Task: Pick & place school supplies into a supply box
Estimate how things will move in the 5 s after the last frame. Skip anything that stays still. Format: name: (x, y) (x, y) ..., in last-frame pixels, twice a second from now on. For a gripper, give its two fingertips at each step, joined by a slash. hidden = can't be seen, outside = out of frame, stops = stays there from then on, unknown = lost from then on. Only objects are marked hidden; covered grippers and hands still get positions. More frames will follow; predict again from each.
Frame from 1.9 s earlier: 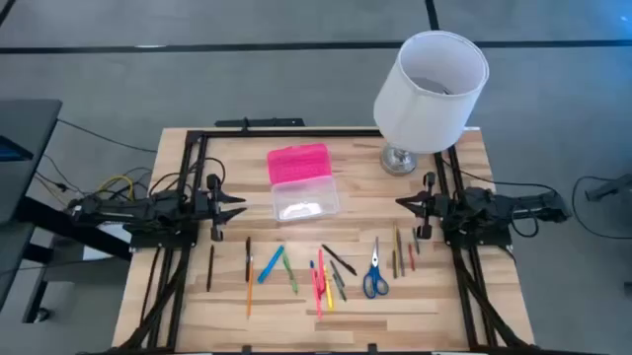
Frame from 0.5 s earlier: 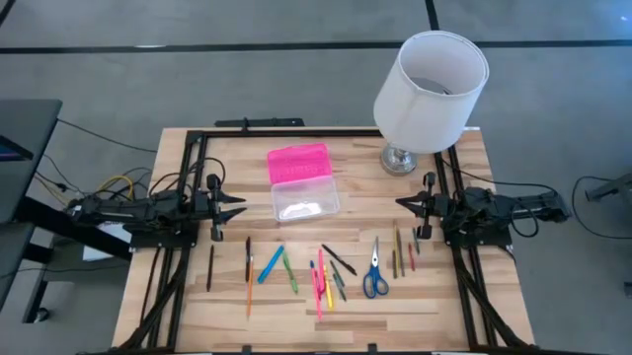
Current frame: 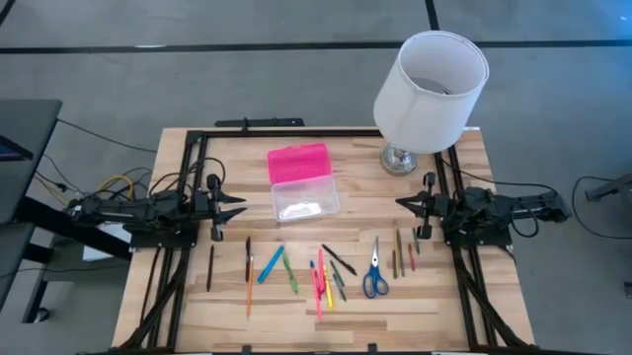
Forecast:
robot's left gripper: (246, 201)/(247, 208) (246, 200)/(247, 207) (246, 201)/(247, 207) (247, 209)/(246, 216) (247, 217)/(246, 223) (243, 217)/(241, 225) (241, 220)/(240, 227) (249, 207)/(249, 214) (273, 217)/(272, 224) (277, 237)/(278, 243) (270, 250)/(272, 257)
robot's right gripper: (396, 200)/(396, 200) (396, 200)/(396, 200) (396, 200)/(396, 200) (397, 201)/(397, 201) (399, 200)/(399, 200) (403, 204)/(403, 204) (395, 199)/(395, 199) (371, 197)/(371, 197) (369, 187)/(369, 187) (369, 194)/(369, 194) (369, 194)/(369, 194)

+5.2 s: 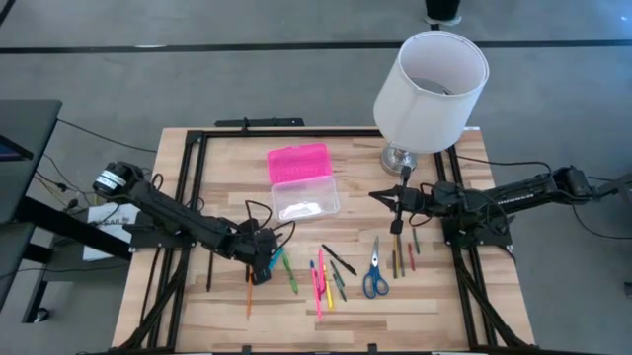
blue marker: (271, 264) (269, 264) (268, 263) (265, 260) (268, 253) (274, 251) (296, 223) (298, 201) (299, 201) (301, 209) (302, 210)
robot's left gripper: (270, 250)/(272, 260) (266, 253)/(270, 265) (265, 254)/(269, 266) (263, 252)/(266, 258) (266, 247)/(268, 250) (274, 246)/(276, 249) (302, 224)/(303, 227) (301, 193)/(302, 196) (301, 189)/(302, 195) (297, 202)/(297, 208) (270, 218)/(270, 225)
robot's right gripper: (369, 193)/(369, 193) (369, 193)/(369, 193) (369, 193)/(369, 193) (369, 193)/(369, 193) (369, 193)/(369, 193) (369, 193)/(369, 193) (369, 193)/(369, 193) (369, 194)/(369, 194) (369, 194)/(369, 194) (368, 200)/(368, 200) (369, 207)/(369, 207)

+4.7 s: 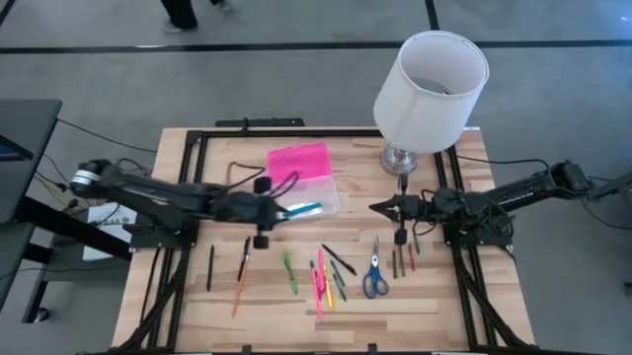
robot's left gripper: (288, 212)/(288, 218) (266, 225)/(266, 231) (262, 231)/(261, 237) (262, 226)/(262, 232) stops
robot's right gripper: (369, 206)/(369, 206) (364, 214)/(364, 214) (384, 219)/(384, 219) (417, 224)/(418, 224) (416, 233)/(420, 230) (415, 235)/(419, 233) (414, 237)/(418, 235) (415, 239)/(419, 237) (415, 240)/(419, 238) stops

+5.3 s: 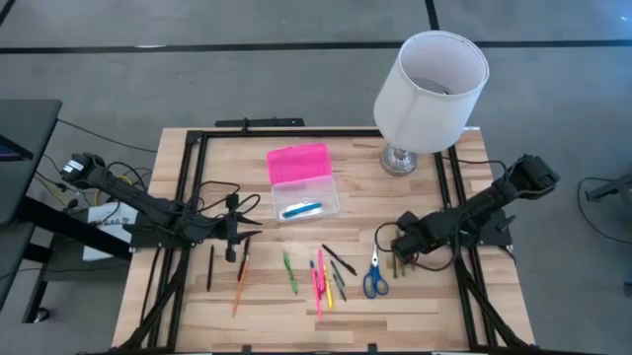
robot's left gripper: (262, 224)/(262, 230) (262, 224)/(262, 230) (262, 218)/(262, 224) (256, 201)/(258, 207) (255, 200)/(256, 205) (254, 200)/(256, 205) (257, 208)/(259, 214) (263, 231)/(263, 237) (260, 234)/(260, 239) (248, 240)/(250, 244) (239, 241)/(242, 246)
robot's right gripper: (417, 243)/(417, 243) (415, 240)/(415, 240) (398, 229)/(398, 229) (352, 206)/(352, 206) (321, 192)/(321, 192) (316, 187)/(317, 185) (316, 190)/(318, 185) (334, 208)/(334, 203) (355, 225)/(356, 220) (368, 225)/(370, 220) (376, 235)/(378, 230)

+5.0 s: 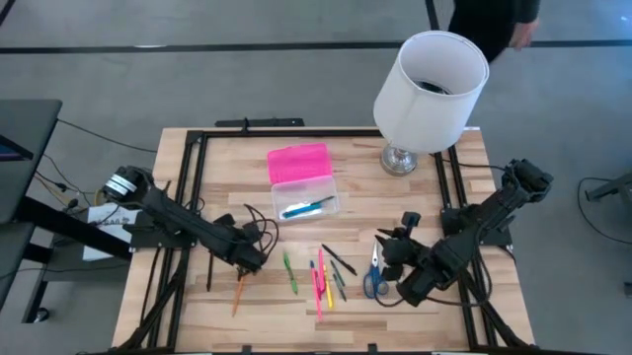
black pen: (244, 258) (244, 258) (244, 258) (241, 258) (234, 256) (231, 254) (231, 250) (241, 245) stops
robot's left gripper: (239, 241)/(242, 246) (240, 240)/(242, 244) (246, 242)/(248, 247) (245, 242)/(247, 247) (240, 243)/(243, 248) (240, 243)/(242, 247) (248, 240)/(249, 244) (258, 237)/(259, 241) (258, 234)/(259, 242) (243, 235)/(246, 245) (241, 240)/(242, 247)

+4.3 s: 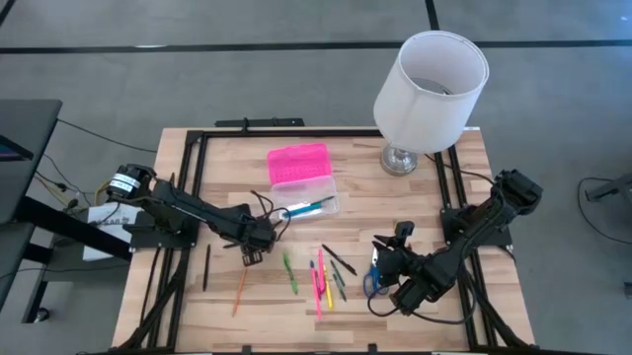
robot's left gripper: (246, 233)/(249, 243) (240, 238)/(242, 247) (243, 242)/(243, 245) (245, 242)/(246, 245) (249, 242)/(249, 245) (249, 241)/(249, 244) (249, 242)/(249, 244) (252, 242)/(252, 244) (283, 223)/(284, 226) (305, 198)/(306, 200) (302, 193)/(303, 197)

